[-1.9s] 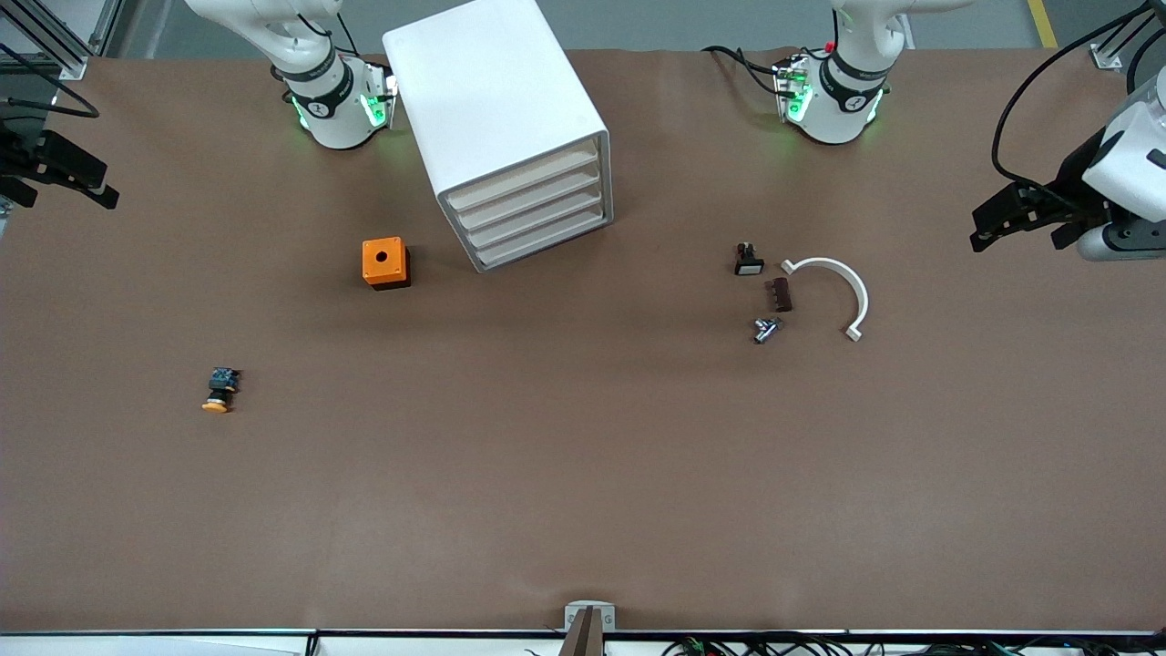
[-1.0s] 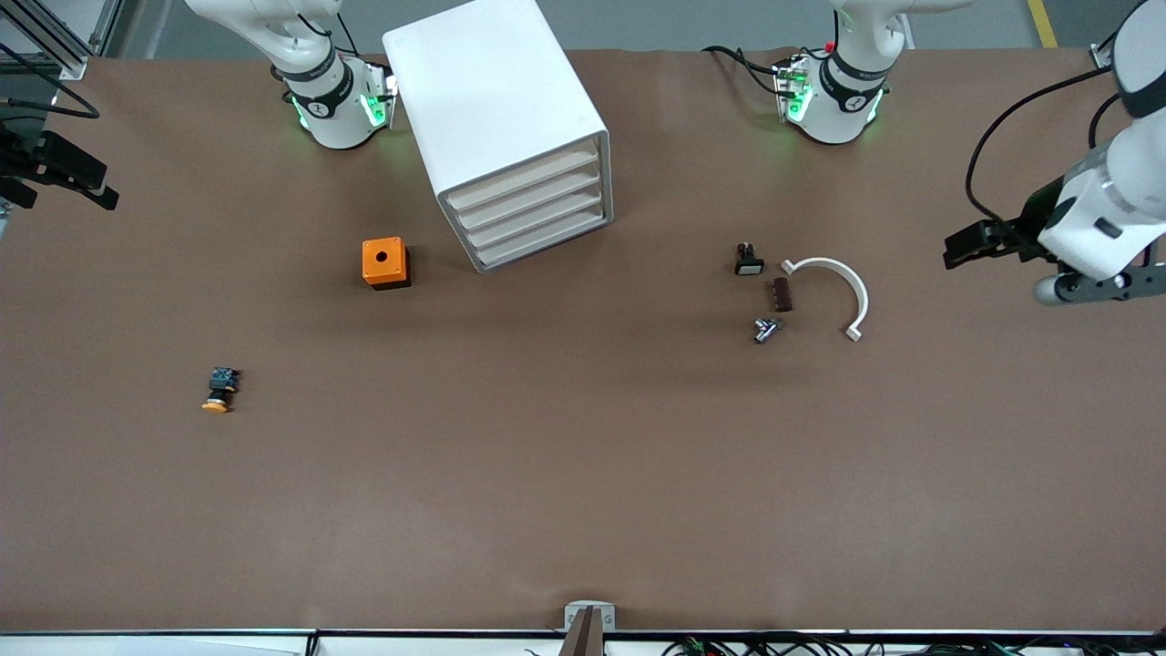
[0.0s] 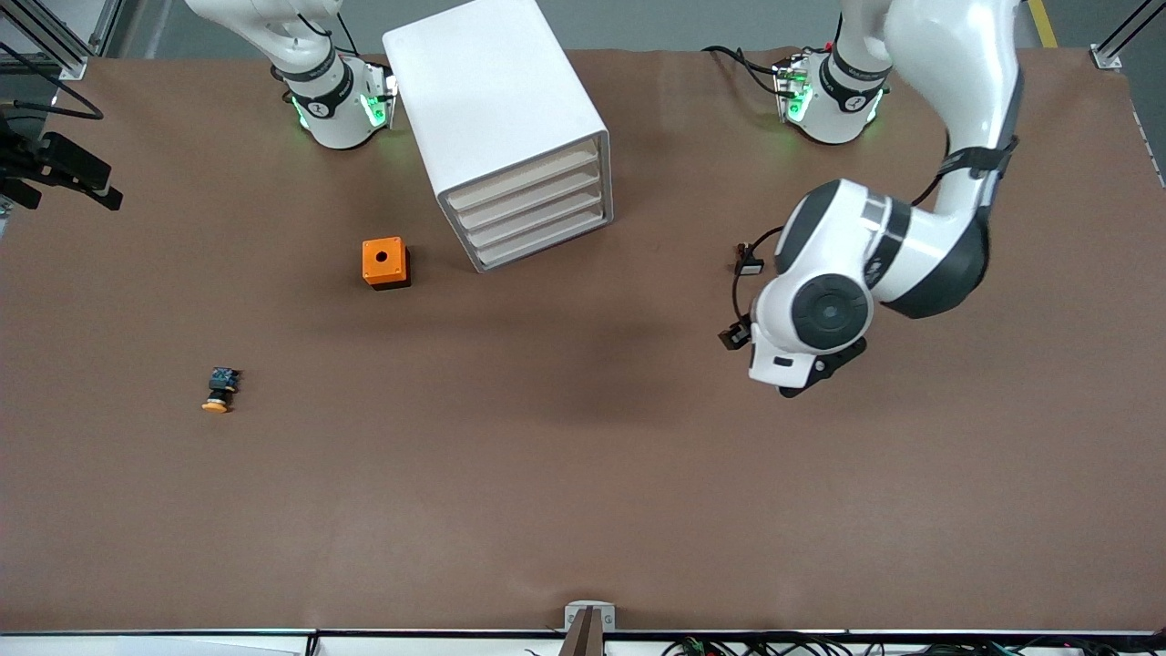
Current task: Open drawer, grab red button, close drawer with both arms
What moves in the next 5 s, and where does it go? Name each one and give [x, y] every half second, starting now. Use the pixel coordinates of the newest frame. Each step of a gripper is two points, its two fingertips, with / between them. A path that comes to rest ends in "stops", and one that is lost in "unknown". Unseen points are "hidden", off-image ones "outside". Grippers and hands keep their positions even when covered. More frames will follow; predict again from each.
white cabinet drawer: [501, 148] [501, 148] [501, 148] [501, 148] [501, 148] [501, 148] [501, 148] [504, 153] [513, 168] [531, 200] [542, 224]
red push button: hidden hidden hidden hidden hidden hidden hidden hidden hidden [547, 219] [556, 242]
robot's left gripper: [738, 328]/[786, 296] [679, 300]/[717, 260] [620, 279]/[640, 232] [595, 266]/[599, 225] [583, 220]/[587, 191] [577, 195]/[580, 172] [574, 165]/[575, 153] [578, 166]/[578, 164] [590, 186]/[589, 184] [607, 217]/[607, 215] [626, 246]/[626, 243]
robot's right gripper: [41, 202]/[117, 203] [43, 203]/[119, 204] [44, 203]/[120, 203] [45, 203]/[120, 203] [45, 203]/[120, 203] [45, 203]/[120, 203] [50, 213]/[125, 213] [66, 264]/[140, 263] [94, 285]/[165, 290] [182, 263]/[239, 291] [302, 245]/[348, 287]

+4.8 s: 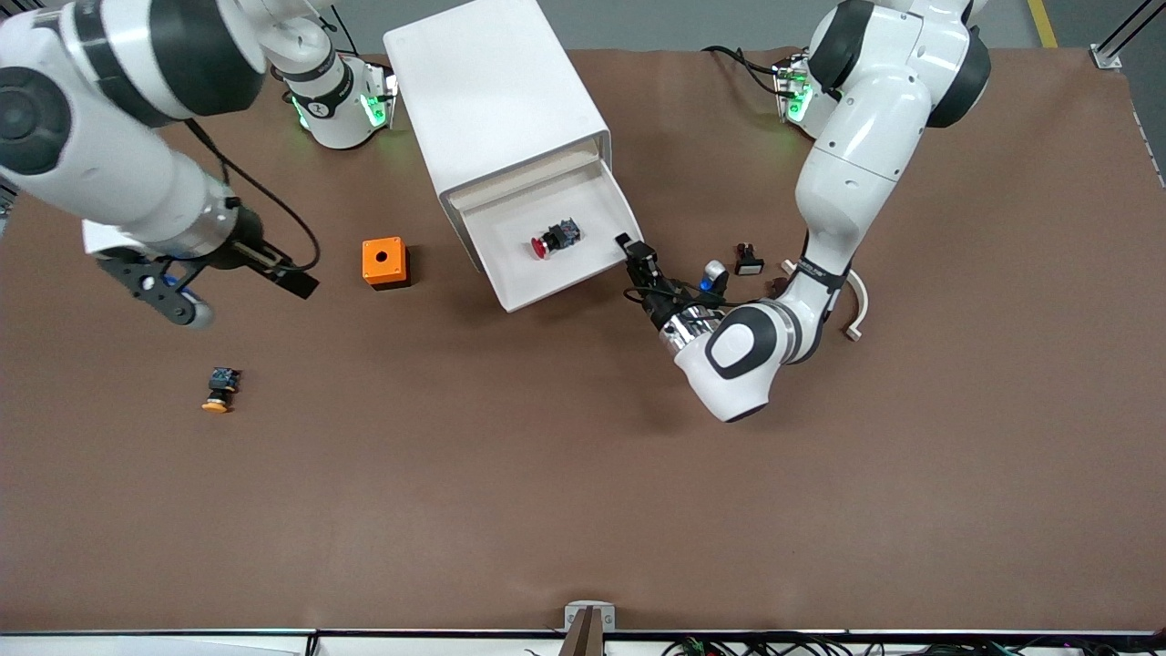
red push button: [556, 239] [557, 247] [557, 248] [557, 248] [557, 248] [557, 250] [538, 258] [500, 272] [445, 293] [375, 322] [305, 350]
robot's left gripper: [618, 237]/[618, 234] [627, 250]/[627, 245] [620, 270]/[628, 241] [621, 298]/[649, 256] [642, 330]/[680, 294] [662, 374]/[707, 345] [649, 387]/[697, 362] [636, 384]/[683, 358] [622, 361]/[669, 339] [596, 336]/[642, 313] [578, 314]/[625, 295]
robot's right gripper: [259, 249]/[310, 286] [358, 242]/[398, 286] [456, 230]/[487, 274] [517, 229]/[543, 272] [537, 231]/[561, 273] [551, 230]/[573, 267] [562, 240]/[573, 258] [522, 251]/[535, 270] [417, 271]/[438, 286] [294, 286]/[317, 297] [264, 334]/[285, 340]

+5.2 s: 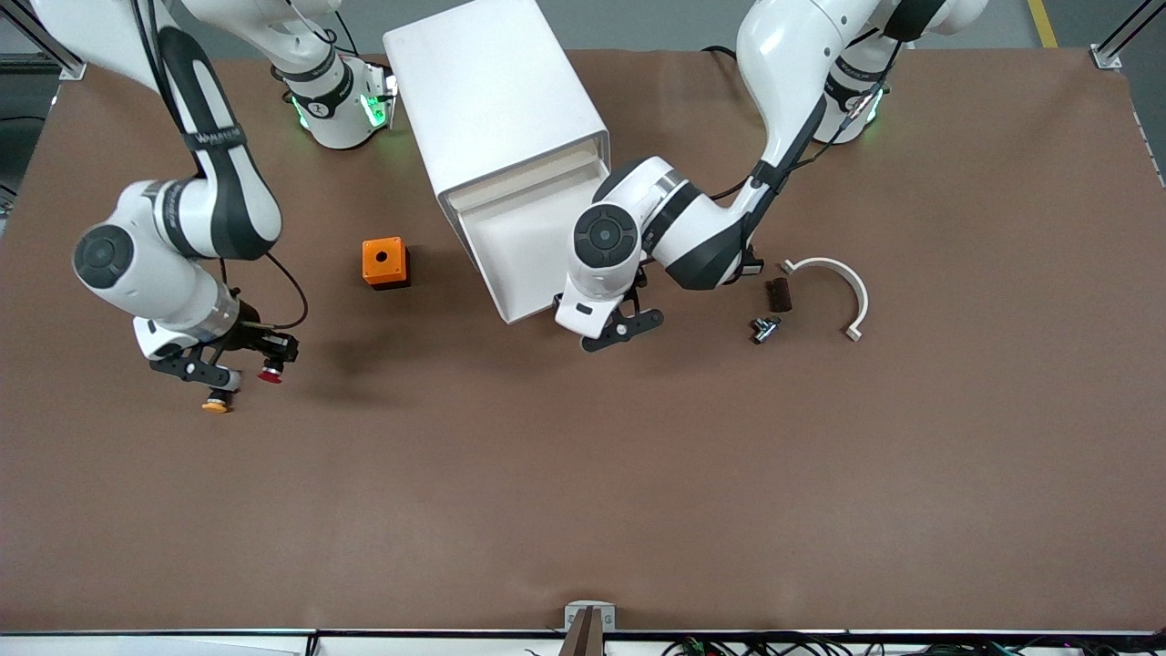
white cabinet drawer: [545, 231] [527, 197] [513, 170] [504, 153] stops
robot's left gripper: [573, 309]/[620, 290] [545, 276]/[594, 262] [529, 250]/[578, 239] [516, 228]/[563, 218] [511, 221]/[558, 210] [510, 221]/[557, 210] [529, 267]/[577, 250] [615, 349]/[661, 323] [684, 367]/[731, 336] [847, 313]/[909, 298] [911, 269]/[976, 261]
robot's right gripper: [271, 351]/[291, 356] [265, 371]/[285, 374] [266, 376]/[285, 379] [267, 376]/[292, 379] [238, 371]/[285, 377] [184, 327]/[238, 332] [117, 285]/[182, 288] [92, 281]/[163, 281] [71, 254]/[144, 254] [60, 235]/[134, 235] [71, 236]/[143, 234]

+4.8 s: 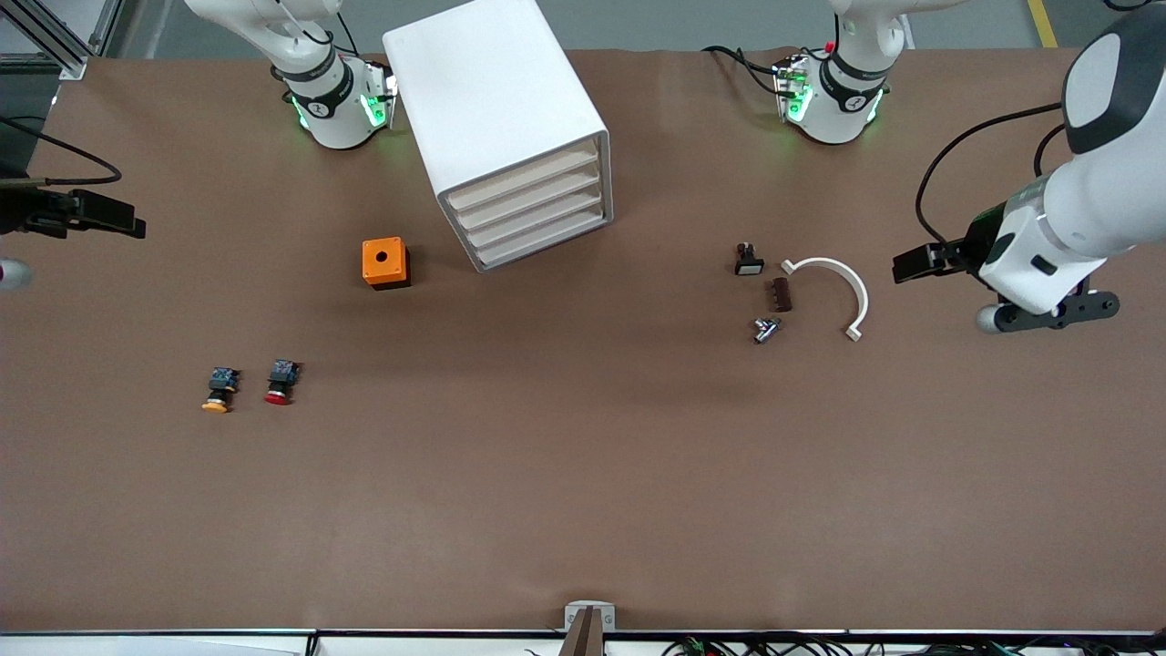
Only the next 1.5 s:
robot's left gripper: [898, 276]/[963, 266] [914, 265]/[979, 259] [921, 269]/[986, 263] [936, 272]/[1003, 266]
robot's right gripper: [69, 230]/[142, 230] [53, 242]/[129, 236] [48, 230]/[123, 226] [48, 215]/[123, 212]

